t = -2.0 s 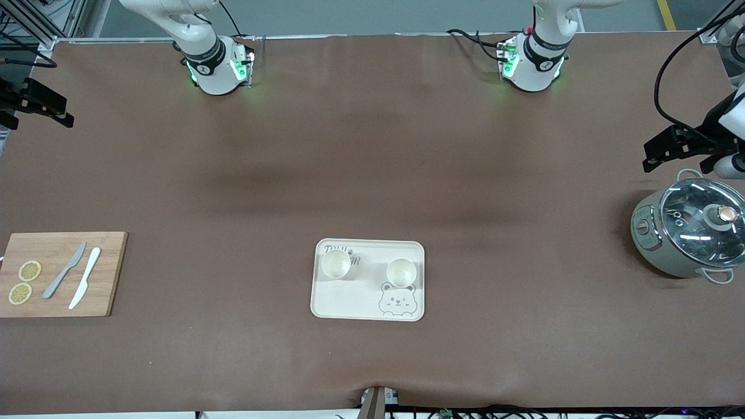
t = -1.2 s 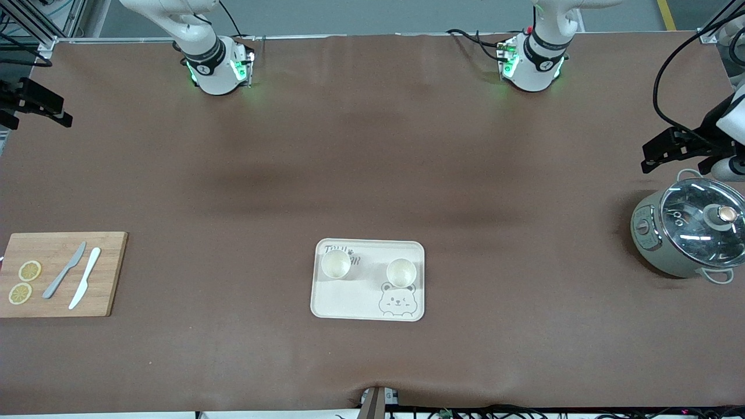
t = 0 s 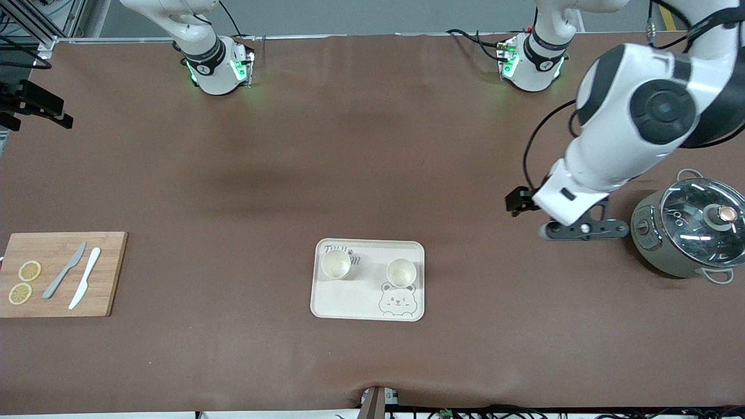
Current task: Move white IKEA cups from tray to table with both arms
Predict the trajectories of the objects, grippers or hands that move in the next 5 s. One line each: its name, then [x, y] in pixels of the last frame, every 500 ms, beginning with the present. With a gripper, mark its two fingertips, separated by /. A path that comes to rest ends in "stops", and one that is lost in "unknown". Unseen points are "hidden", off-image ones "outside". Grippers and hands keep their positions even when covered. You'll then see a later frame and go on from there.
white cup: [402, 272] [402, 272] [402, 272] [402, 272] [399, 272] [404, 276] [441, 271] [504, 263] [525, 259] [535, 258] [544, 256]
robot's left gripper: [514, 213]/[558, 211] [456, 238]/[493, 228] [413, 262]/[444, 246] [399, 272]/[423, 258] [404, 268]/[411, 264] [412, 271]/[413, 271] [450, 265]/[451, 264] [517, 255]/[518, 255] [540, 250]/[541, 249] [548, 250]/[549, 249] [549, 250]/[553, 246]
robot's right gripper: [22, 126]/[70, 124] [22, 128]/[70, 126] [17, 140]/[61, 140] [43, 164]/[82, 164] [104, 211]/[140, 210] [163, 233]/[195, 238] [228, 236]/[257, 250] [274, 243]/[301, 259] [301, 245]/[326, 262] [319, 249]/[332, 258] [334, 253]/[334, 253]

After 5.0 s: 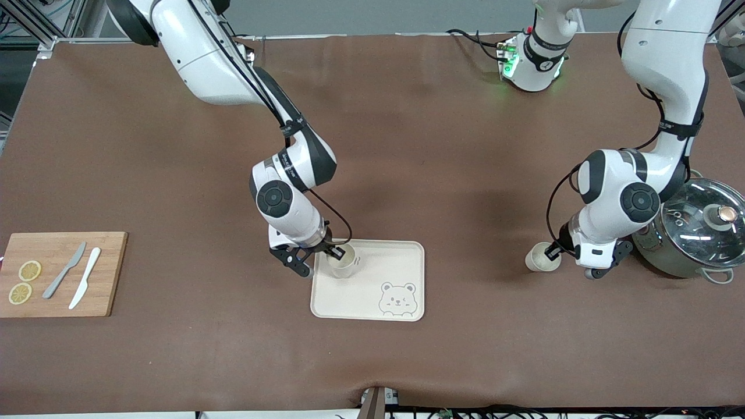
white cup: [342, 261] [320, 258] [276, 249] [206, 234] [164, 225] [156, 226] stops
robot's left gripper: [549, 250]/[553, 246] [546, 258]/[565, 241] [550, 258]/[576, 238] [557, 257]/[588, 241] [582, 248]/[620, 237] [624, 234]/[667, 224] [615, 230]/[659, 222] [609, 228]/[654, 223] [620, 216]/[667, 210] [624, 199]/[674, 194] [633, 171]/[684, 164]
robot's right gripper: [334, 253]/[334, 253] [325, 257]/[326, 257] [267, 248]/[268, 249] [188, 226]/[189, 226] [148, 225]/[150, 225] [144, 225]/[145, 224] [140, 226]/[149, 226] [112, 232]/[143, 228] [75, 241]/[113, 232] [47, 190]/[92, 190] [29, 143]/[81, 141]

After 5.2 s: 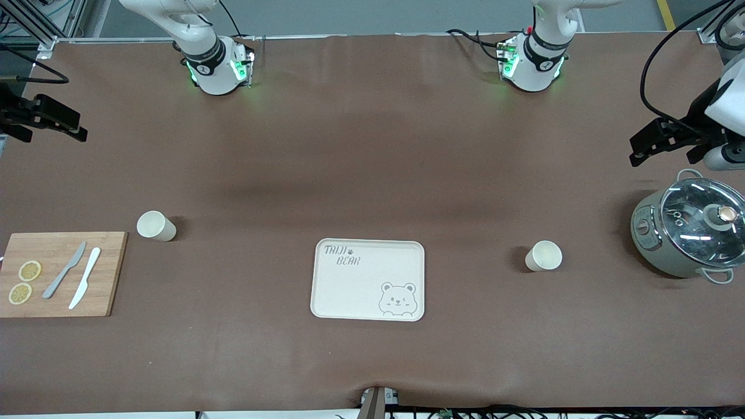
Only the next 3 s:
robot's right gripper: [33, 138]/[84, 136] [43, 123]/[92, 122] stops

